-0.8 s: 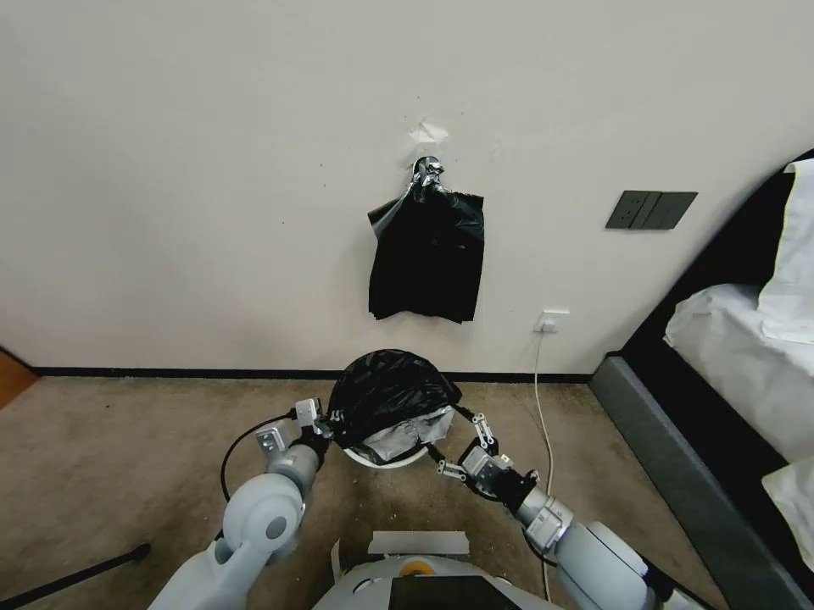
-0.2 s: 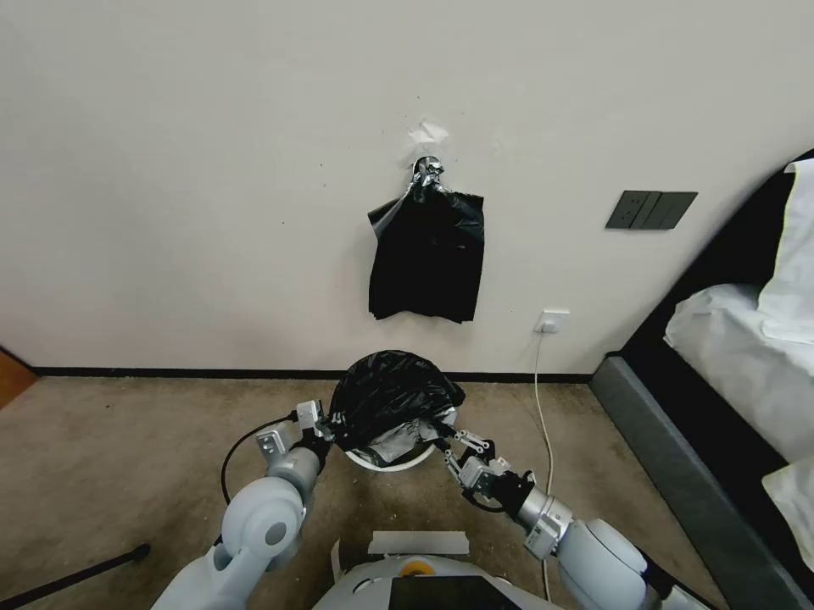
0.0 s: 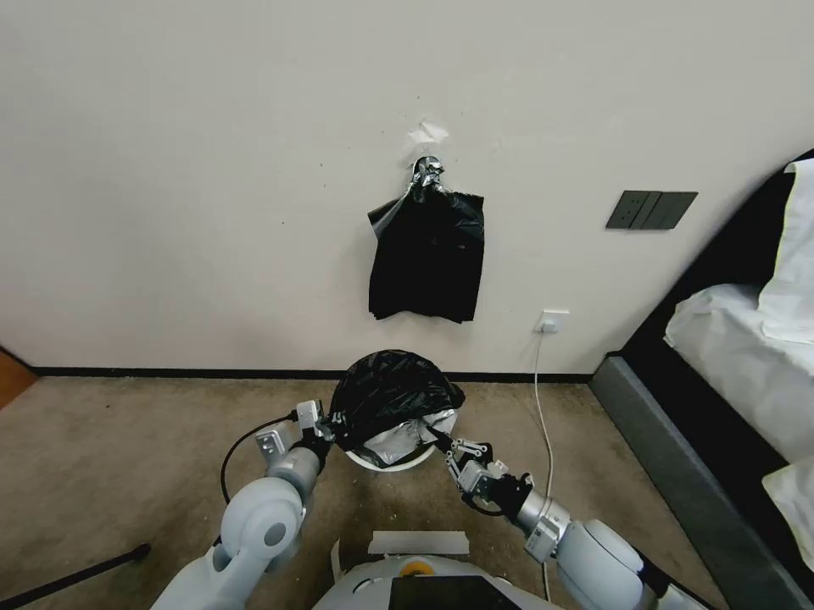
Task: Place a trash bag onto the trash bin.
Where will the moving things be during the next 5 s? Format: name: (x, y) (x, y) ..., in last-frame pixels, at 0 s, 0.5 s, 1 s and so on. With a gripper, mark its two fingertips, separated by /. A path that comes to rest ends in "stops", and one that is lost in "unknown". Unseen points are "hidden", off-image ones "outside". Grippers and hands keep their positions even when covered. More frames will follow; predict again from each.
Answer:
black trash bag: (394, 405) (394, 414) (394, 413) (394, 410) (391, 403) (399, 406) (417, 418) (421, 423) (426, 428) (429, 429) (432, 433)
white trash bin: (393, 414) (394, 410) (395, 408) (395, 407) (392, 403) (400, 406) (415, 418) (421, 423) (426, 428) (429, 429) (432, 432)
robot's left gripper: (346, 405)/(346, 405) (350, 406)/(350, 406) (350, 408)/(351, 408) (351, 410)/(351, 410) (339, 397)/(340, 397) (355, 398)/(355, 398) (373, 404)/(374, 404) (379, 409)/(380, 409) stops
robot's right gripper: (425, 432)/(425, 432) (407, 479)/(407, 479) (422, 475)/(422, 475) (427, 463)/(423, 472) (445, 461)/(425, 494) (442, 431)/(421, 446) (425, 413)/(425, 414) (408, 422)/(408, 422) (416, 422)/(416, 422) stops

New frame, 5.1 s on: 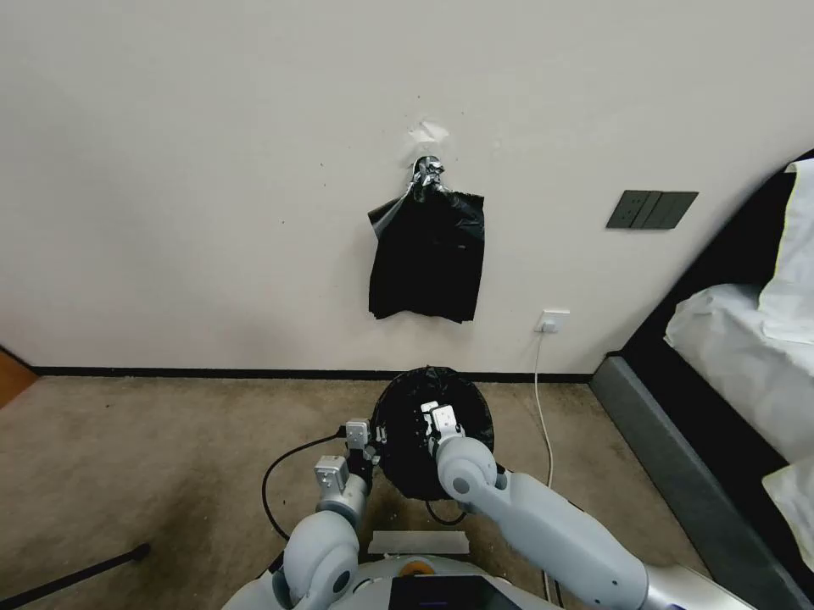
black trash bag: (432, 433) (435, 436) (437, 439) (439, 442) (440, 442) (433, 443) (418, 446) (408, 445) stops
white trash bin: (432, 432) (435, 435) (437, 437) (439, 441) (440, 440) (433, 442) (418, 446) (408, 447) stops
robot's left gripper: (384, 413)/(384, 413) (386, 413)/(387, 413) (387, 415)/(388, 415) (390, 416)/(391, 416) (389, 417)/(390, 417) (386, 422)/(387, 422) (374, 436)/(374, 436) (365, 442)/(367, 441) (361, 418)/(382, 415) (306, 398)/(352, 403) (292, 419)/(340, 423)
robot's right gripper: (422, 422)/(422, 422) (422, 425)/(422, 425) (424, 424)/(424, 424) (427, 425)/(427, 425) (426, 428)/(426, 428) (422, 421)/(415, 422) (447, 422)/(417, 428) (457, 424)/(416, 433) (486, 418)/(444, 423) (559, 416)/(507, 420) (570, 418)/(515, 416)

